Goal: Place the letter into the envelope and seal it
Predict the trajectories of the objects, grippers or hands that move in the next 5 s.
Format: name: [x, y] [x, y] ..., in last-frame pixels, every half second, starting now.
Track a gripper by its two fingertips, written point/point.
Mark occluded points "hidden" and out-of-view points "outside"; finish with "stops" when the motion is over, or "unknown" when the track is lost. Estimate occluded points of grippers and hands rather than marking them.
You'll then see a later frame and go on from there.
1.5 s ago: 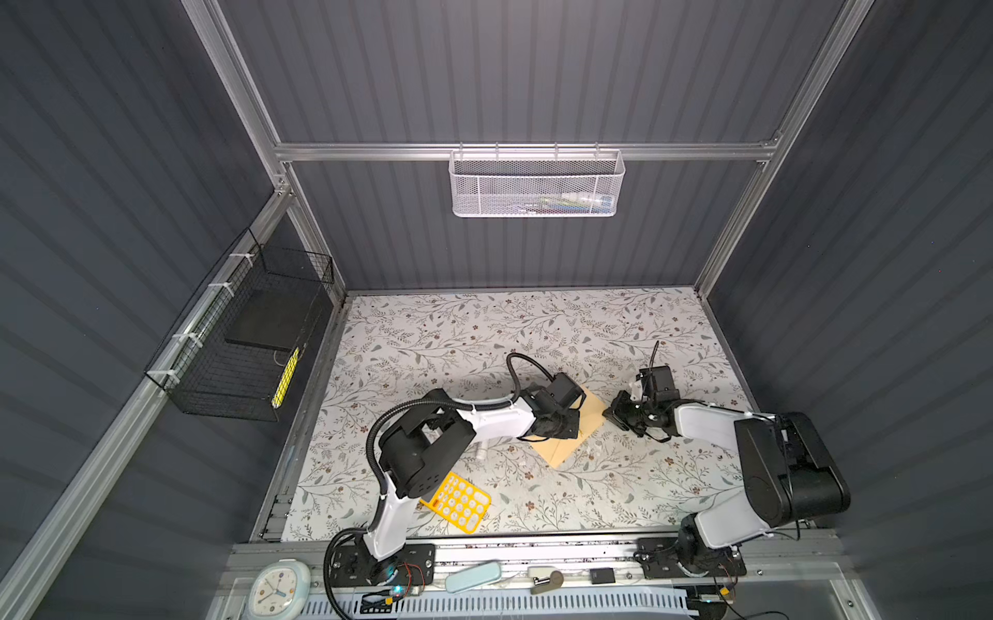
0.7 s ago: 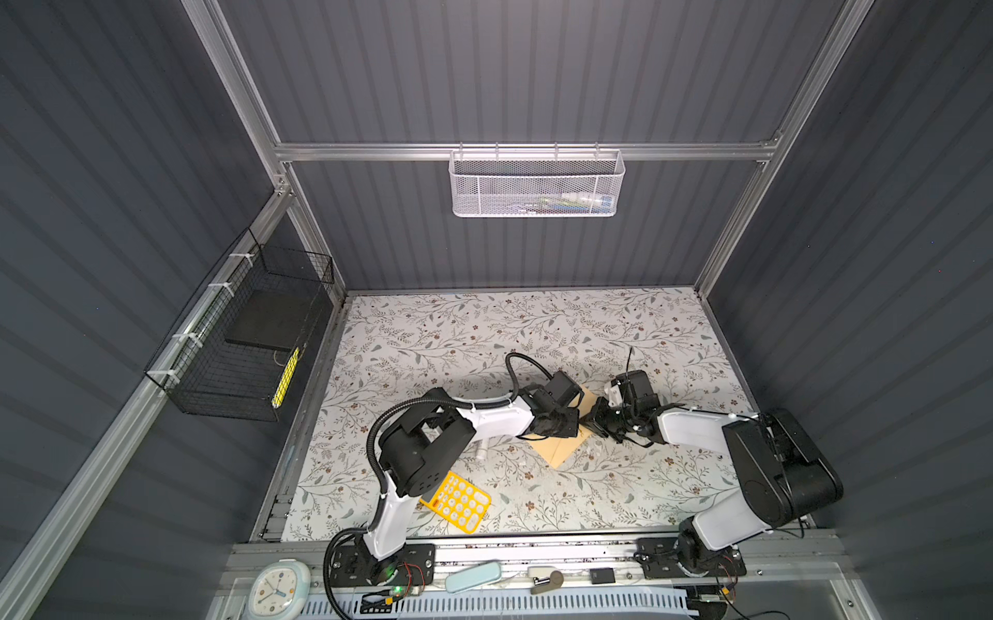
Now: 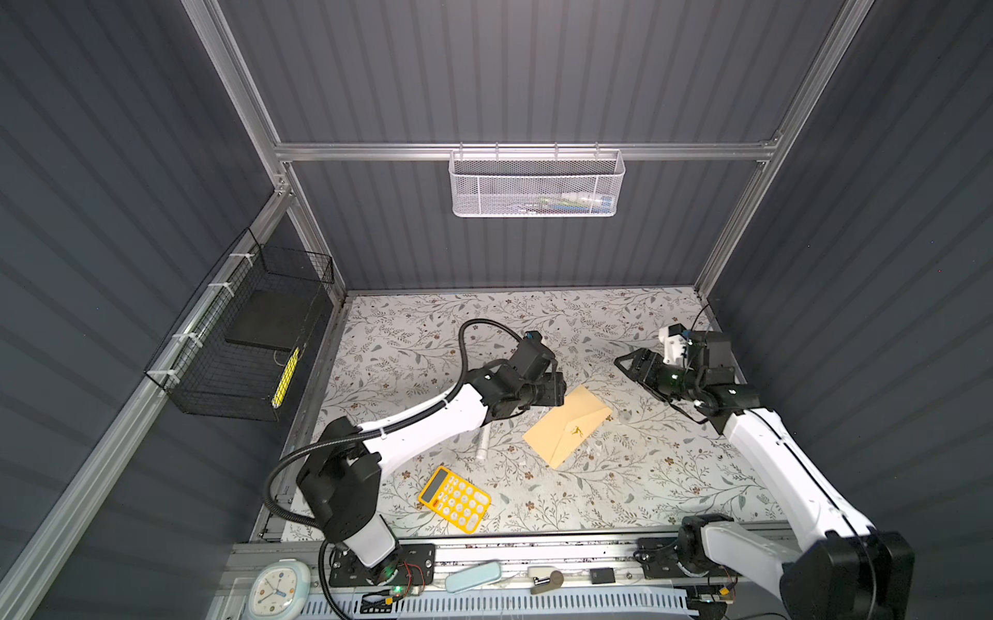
white glue stick: [484, 442] [484, 442] [484, 442] [484, 442] [484, 442] [486, 436] [501, 408] [519, 376] [534, 354] [540, 342] [539, 337]
robot's left gripper: [538, 386]/[564, 386] [461, 367]/[502, 370] [465, 415]/[499, 421] [472, 433]/[496, 438] [475, 436]/[493, 440] [481, 436]/[490, 437] [496, 405]/[504, 405] [515, 371]/[520, 367] [536, 348]/[539, 344] [538, 334]/[540, 330] [540, 333]/[541, 329]
robot's right gripper: [616, 360]/[633, 373] [636, 370]/[665, 375] [625, 393]/[650, 397] [618, 410]/[639, 414] [613, 414]/[633, 418] [610, 411]/[629, 416] [602, 406]/[619, 412] [577, 383]/[589, 390] [562, 357]/[565, 367] [560, 347]/[557, 358] [557, 347]/[552, 354]

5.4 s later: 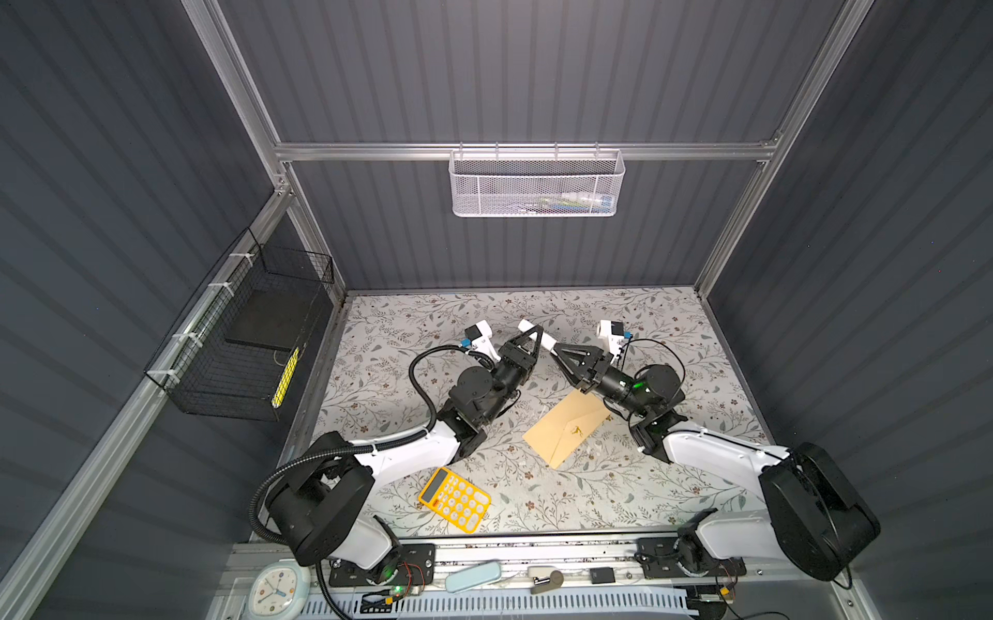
robot's right gripper: [555, 348]/[552, 353] [552, 349]/[550, 352] [554, 356]/[556, 357] [556, 365]/[562, 362] [554, 370]/[563, 362] [556, 377]/[593, 349] [592, 369]/[627, 356] [612, 351]/[622, 356] [594, 340]/[583, 349] [569, 340]/[555, 347] [563, 342]/[553, 348]

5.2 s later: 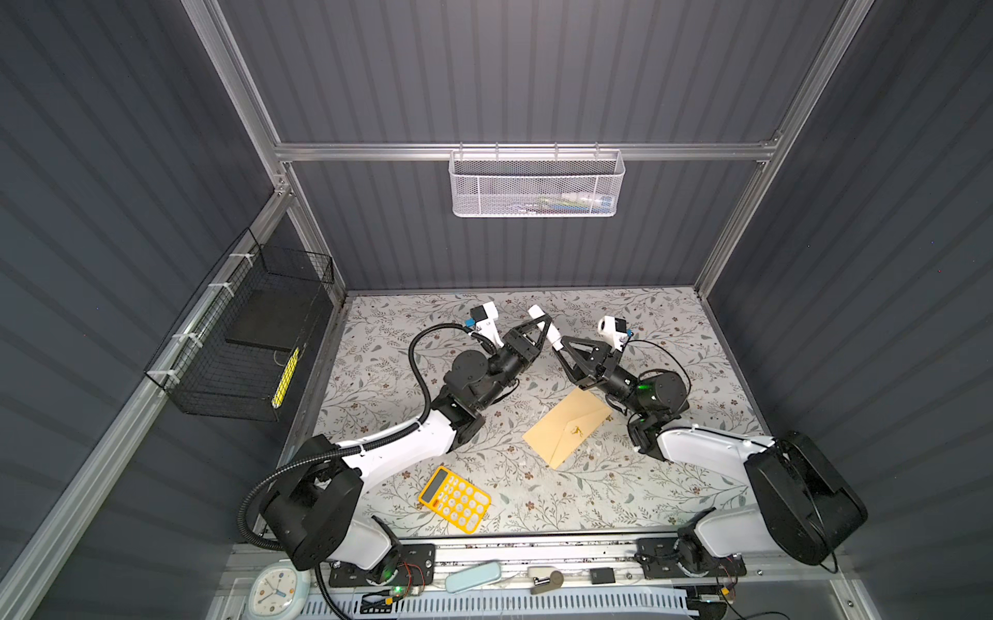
white glue stick: [548, 327] [547, 328] [545, 332] [543, 336] [541, 340] [539, 346] [537, 351] [535, 350] [535, 346] [534, 341] [545, 336]
robot's left gripper: [547, 322]/[550, 318] [546, 323]/[548, 319] [544, 325]/[547, 322] [541, 330]/[544, 326] [541, 337]/[545, 332] [540, 344]/[544, 339] [536, 351]/[541, 346] [536, 348]/[540, 343] [533, 341]/[537, 336] [532, 336]/[535, 332] [544, 330]/[546, 327]
robot's right gripper: [561, 343]/[553, 348] [557, 345]/[553, 348] [554, 346]/[550, 349] [551, 352]/[551, 354] [546, 359]/[551, 359] [544, 366]/[552, 363] [541, 372]/[548, 366] [540, 368]/[548, 361] [540, 390]/[576, 363] [578, 377]/[603, 369] [589, 351]/[591, 359]

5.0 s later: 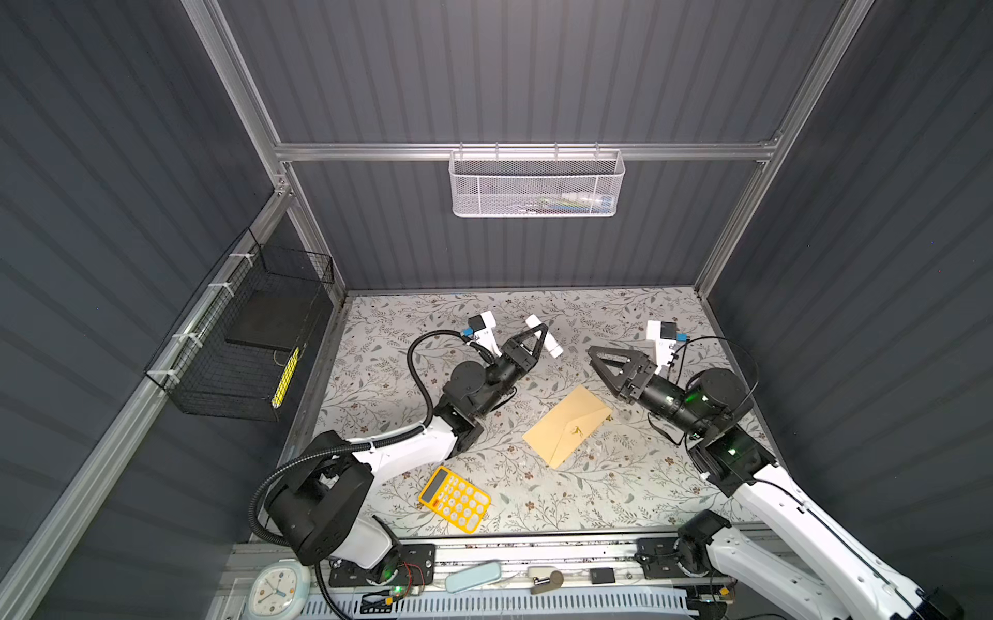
robot's left gripper: [544, 330]/[546, 327] [544, 321]/[546, 318] [545, 321]/[547, 319] [546, 321]/[548, 319] [546, 321]/[548, 319] [546, 320]/[547, 318] [545, 320]/[547, 318] [548, 327]/[550, 323] [548, 336]/[552, 331] [542, 347]/[547, 342] [536, 350]/[541, 344]
robot's right gripper: [589, 351]/[591, 359] [574, 336]/[569, 348] [574, 336]/[566, 345] [565, 340]/[559, 350] [561, 340]/[556, 348] [560, 341]/[556, 347] [558, 343]/[556, 346] [561, 350]/[562, 352] [558, 359]/[562, 358] [548, 369]/[556, 365] [540, 370]/[549, 364]

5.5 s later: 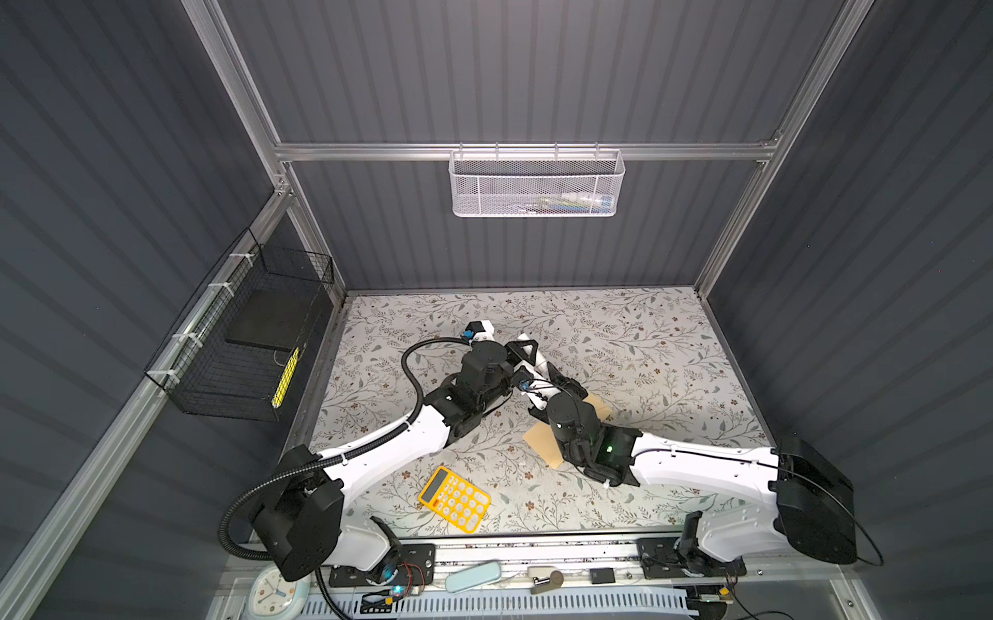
white glue stick: [535, 355] [541, 344] [546, 329] [551, 327] [554, 326] [555, 327] [555, 327] [555, 327] [555, 327] [556, 327] [560, 336]
robot's left gripper: [532, 350]/[537, 344] [538, 338]/[543, 333] [545, 323]/[549, 319] [551, 317]/[554, 314] [553, 318]/[556, 316] [555, 319]/[558, 317] stops
robot's right gripper: [535, 371]/[546, 363] [552, 379]/[591, 357] [604, 360]/[623, 360] [601, 344]/[593, 355] [591, 343]/[578, 350] [572, 346]/[562, 354] [567, 347]/[560, 353] [569, 344]/[562, 349] [569, 343]/[563, 347] [568, 343]/[564, 346] [570, 348]/[572, 349]

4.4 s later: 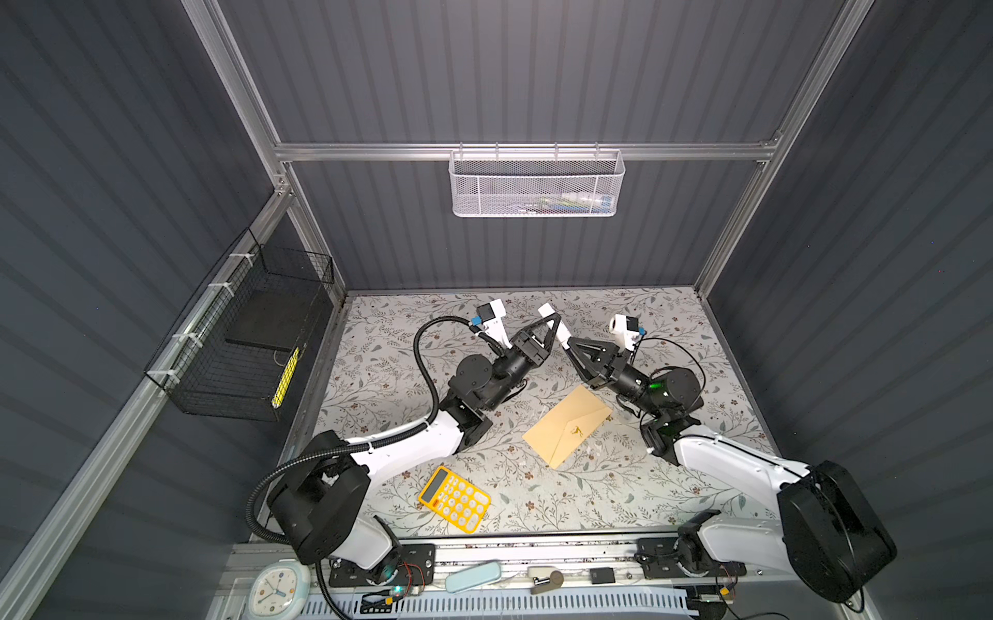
white glue stick: [555, 326] [559, 334] [561, 341] [558, 344] [557, 350] [562, 372] [568, 394] [574, 403] [584, 407] [586, 408] [577, 416]
robot's left gripper: [556, 319]/[559, 317] [557, 323]/[560, 321] [558, 336]/[562, 332] [554, 340]/[558, 336] [554, 342]/[558, 338] [557, 343]/[565, 344] [573, 391]/[580, 399] [578, 396]/[584, 405] [587, 402]/[593, 411] [586, 401]/[592, 410] [575, 402]/[587, 423]
robot's right gripper: [568, 343]/[564, 346] [569, 347]/[570, 348] [567, 360]/[573, 358] [554, 378]/[564, 371] [566, 375]/[595, 360] [607, 369]/[634, 363] [600, 373]/[615, 376] [585, 392]/[597, 400] [579, 394]/[588, 400] stops

